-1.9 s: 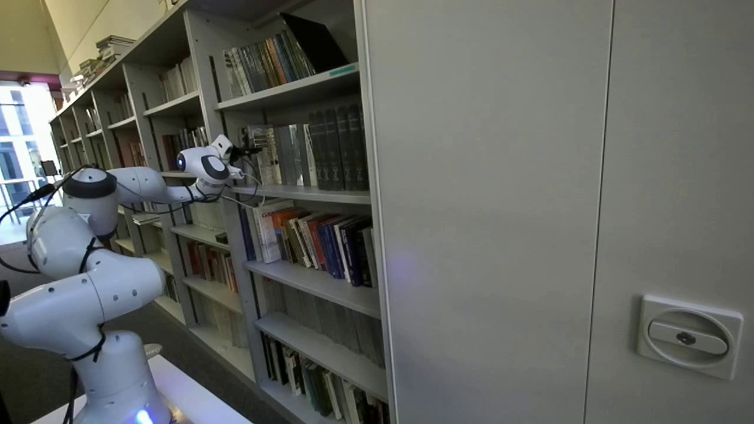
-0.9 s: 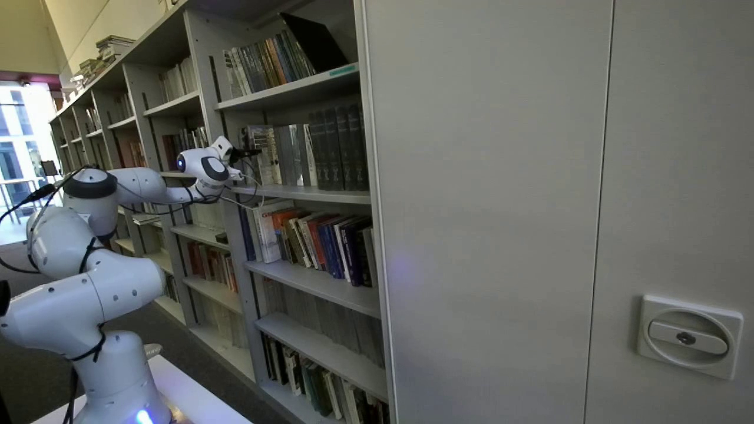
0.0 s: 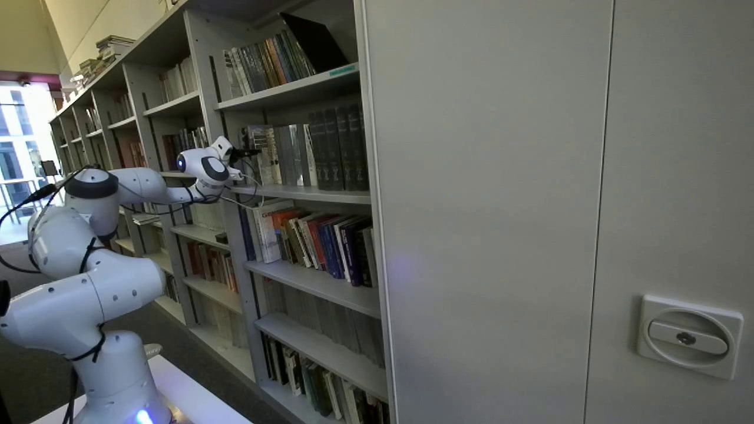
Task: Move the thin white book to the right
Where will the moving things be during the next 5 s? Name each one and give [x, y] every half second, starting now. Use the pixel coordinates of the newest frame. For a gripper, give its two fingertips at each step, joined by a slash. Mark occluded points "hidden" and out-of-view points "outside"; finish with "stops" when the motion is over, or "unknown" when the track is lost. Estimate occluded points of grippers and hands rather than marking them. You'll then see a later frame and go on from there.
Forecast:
gripper: [260, 150]/[247, 150] [263, 149]/[250, 149] [263, 148]/[250, 149] [261, 149]/[248, 150] [264, 147]/[251, 148] [268, 146]/[256, 147] [270, 146]/[258, 147] [270, 147]/[258, 148] [270, 147]/[258, 148] [270, 147]/[261, 148] [267, 147]/[265, 147]

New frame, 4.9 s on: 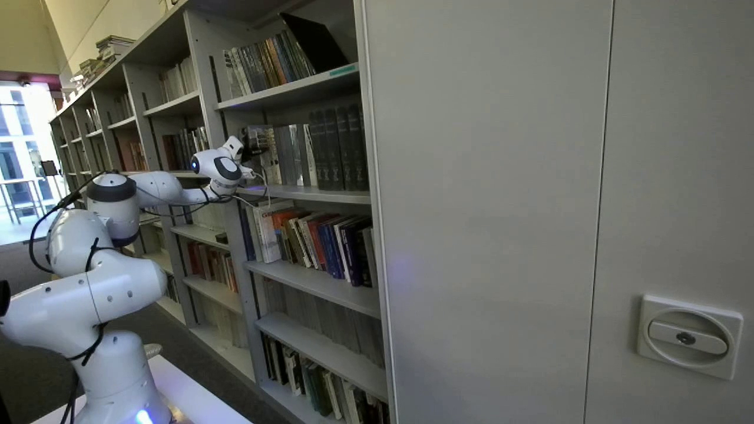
thin white book: [272, 155] [272, 155] [272, 155] [272, 155] [271, 155] [270, 155] [268, 155] [265, 157] [263, 158] [259, 158] [256, 158]
gripper: [268, 147]/[265, 148] [266, 148]/[265, 148] [266, 148]/[265, 148] [266, 148]/[265, 148] [264, 148]/[263, 148] [262, 147]/[262, 148] [261, 147]/[260, 147] [258, 148]/[258, 148] [255, 148]/[255, 148] [251, 148]/[250, 148] [248, 149]/[247, 149]

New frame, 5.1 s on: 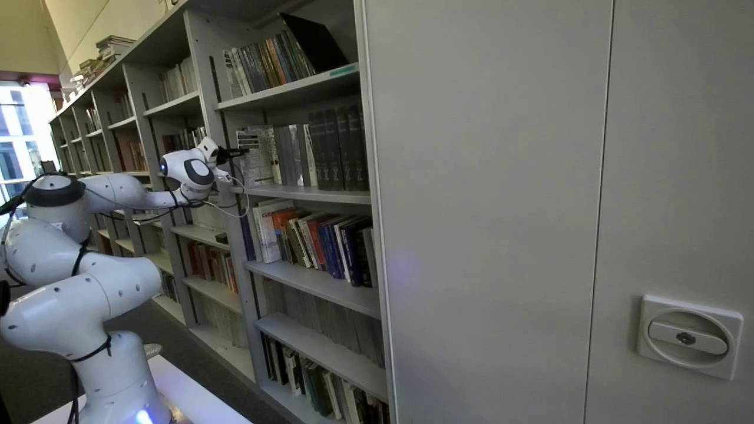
thin white book: [256, 158] [254, 158] [251, 158] [248, 159] [243, 159] [238, 159] stops
gripper: [248, 149]/[247, 149] [246, 148]/[245, 148] [243, 148]/[242, 148] [238, 148]/[237, 148] [233, 149]/[232, 149] [228, 148]/[227, 148] stops

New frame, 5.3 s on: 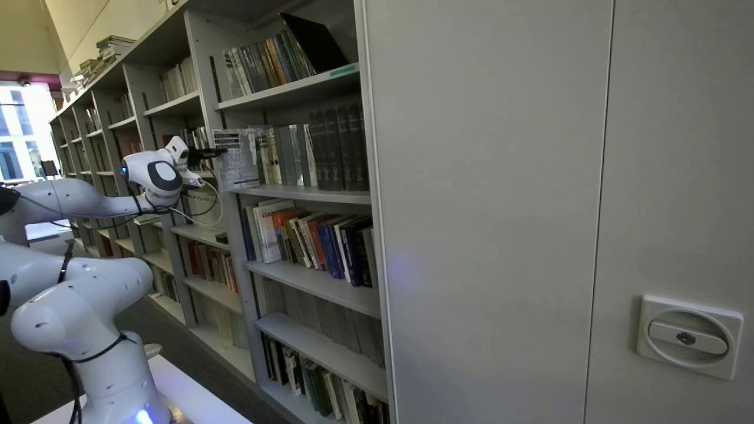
thin white book: [236, 159] [236, 160] [237, 161] [237, 161] [239, 156] [247, 152] [255, 149] [259, 147] [262, 145] stops
gripper: [226, 148]/[225, 148] [226, 148]/[225, 148] [226, 151]/[225, 150] [226, 150]/[225, 150] [228, 145]/[227, 145] [237, 141]/[236, 141] [247, 136]/[246, 136] [251, 128]/[251, 129] [252, 129]/[251, 129] stops

